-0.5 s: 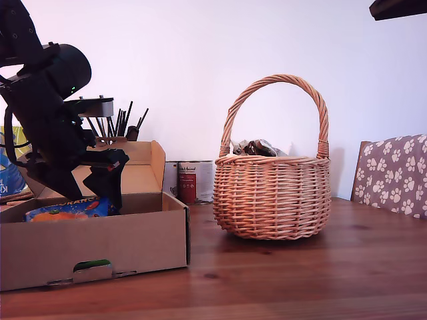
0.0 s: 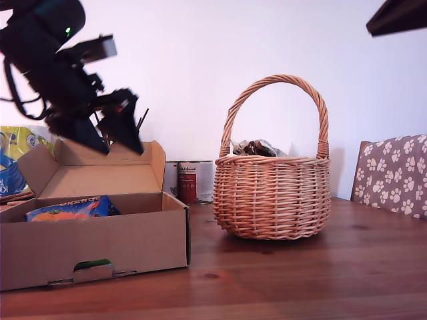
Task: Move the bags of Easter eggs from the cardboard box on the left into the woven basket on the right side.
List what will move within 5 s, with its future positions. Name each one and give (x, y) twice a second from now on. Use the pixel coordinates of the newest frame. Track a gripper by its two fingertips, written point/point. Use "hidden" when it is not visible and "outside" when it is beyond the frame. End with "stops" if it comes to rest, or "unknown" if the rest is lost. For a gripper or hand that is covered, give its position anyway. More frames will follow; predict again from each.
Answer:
colourful bag of Easter eggs: (72, 228) (72, 228) (72, 228) (72, 229) (66, 232) (65, 212) (90, 172) (132, 128) (173, 84) (240, 85) (266, 129)
left gripper: (107, 154)/(141, 155) (100, 159)/(128, 159) (93, 165)/(115, 163) (99, 229)/(112, 225) (90, 233)/(101, 230) (90, 211)/(97, 207) (113, 164)/(118, 160) (148, 113)/(153, 109) (183, 63)/(187, 59) (245, 66)/(249, 62) (273, 119)/(278, 115)
right gripper: (372, 36)/(366, 25) (370, 46)/(364, 35) (368, 55)/(362, 45) (368, 55)/(362, 45) (354, 60)/(347, 48) (355, 36)/(348, 24) outside outside outside outside outside

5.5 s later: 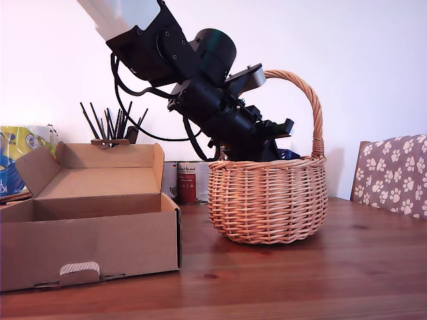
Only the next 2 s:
left gripper: (272, 177)/(286, 172) (263, 153)/(290, 150) (249, 74)/(260, 69) (194, 57)/(199, 53) (69, 51)/(73, 48)

